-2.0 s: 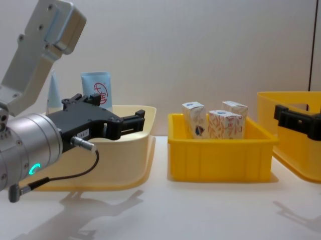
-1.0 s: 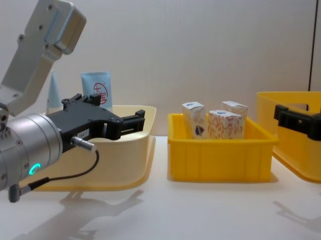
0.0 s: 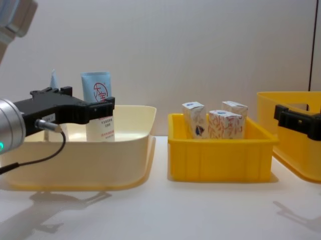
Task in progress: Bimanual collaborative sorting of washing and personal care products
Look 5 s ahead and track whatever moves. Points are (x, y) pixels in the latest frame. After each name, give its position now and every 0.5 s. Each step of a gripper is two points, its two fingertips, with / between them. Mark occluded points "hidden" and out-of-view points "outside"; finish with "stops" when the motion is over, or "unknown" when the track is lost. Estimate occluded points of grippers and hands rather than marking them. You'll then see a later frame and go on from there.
blue and white face wash tube: (98, 113) (98, 113) (98, 113) (98, 113) (98, 113) (98, 113) (98, 112) (96, 105) (102, 79) (131, 59) (173, 58)
left gripper: (111, 105)/(68, 94) (110, 104)/(70, 95) (109, 103)/(71, 97) (111, 102)/(76, 98) (117, 102)/(81, 99) (113, 102)/(89, 100) (108, 102)/(96, 100) (104, 91)/(96, 91) (108, 60)/(100, 61) (135, 37)/(126, 39) (178, 32)/(167, 34)

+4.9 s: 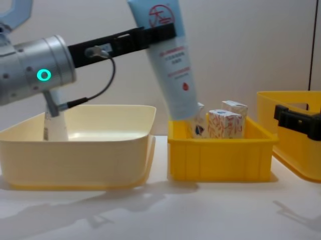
blue and white face wash tube: (169, 56) (188, 62) (192, 63) (196, 64) (196, 64) (196, 64) (195, 64) (194, 64) (211, 63) (258, 47) (292, 32)
left gripper: (174, 31)/(162, 33) (195, 35)/(183, 38) (200, 37)/(187, 39) (203, 37)/(191, 40) (204, 37)/(191, 40) (204, 37)/(192, 40) (204, 37)/(192, 40) (209, 37)/(187, 41) (215, 35)/(177, 42) (217, 35)/(173, 43) (217, 35)/(173, 43)
right gripper: (277, 113)/(320, 107) (275, 112)/(320, 107) (249, 107)/(294, 100) (224, 103)/(267, 94) (197, 100)/(240, 87) (178, 98)/(223, 82) (176, 95)/(212, 82) (177, 93)/(207, 83) (196, 90)/(224, 81) (243, 72)/(271, 64) (277, 56)/(305, 49)

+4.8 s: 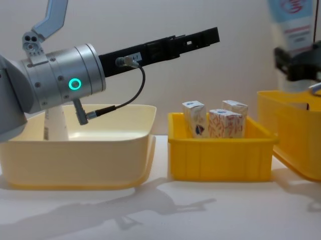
left gripper: (217, 35)/(173, 43) (217, 35)/(173, 43) (217, 35)/(173, 43) (217, 35)/(173, 43) (217, 35)/(173, 43) (217, 35)/(173, 43) (217, 35)/(173, 43) (217, 35)/(173, 43) (217, 35)/(173, 43) (216, 39)/(175, 46) (204, 63)/(167, 64)
right gripper: (277, 56)/(305, 49) outside outside outside (320, 96)/(320, 91) (320, 97)/(320, 91) (320, 92)/(320, 86) (320, 81)/(320, 77) (320, 68)/(320, 65) (320, 55)/(320, 54) (309, 67)/(320, 65)

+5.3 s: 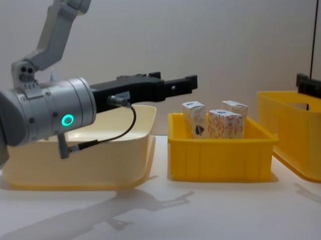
orange-patterned tissue pack: (225, 137) (225, 137) (225, 137) (225, 137) (225, 137) (225, 137) (225, 137) (225, 137) (223, 137) (223, 130) (236, 99)
left gripper: (194, 83)/(156, 79) (174, 104)/(134, 94) (152, 116)/(110, 100) (141, 119)/(97, 101) stops
right gripper: (299, 82)/(320, 79) (280, 109)/(320, 104) (277, 113)/(320, 107) (271, 110)/(317, 105) (252, 106)/(297, 101) (231, 108)/(273, 102) (212, 112)/(251, 105) (202, 121)/(240, 113) (203, 124)/(233, 118) (209, 116)/(232, 112) (223, 83)/(246, 80)

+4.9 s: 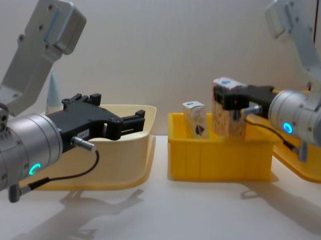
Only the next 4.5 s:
orange-patterned tissue pack: (229, 109) (262, 58) hidden hidden hidden hidden hidden hidden hidden hidden
right gripper: (216, 93)/(239, 90) (250, 41)/(274, 40) outside outside outside outside outside outside outside outside

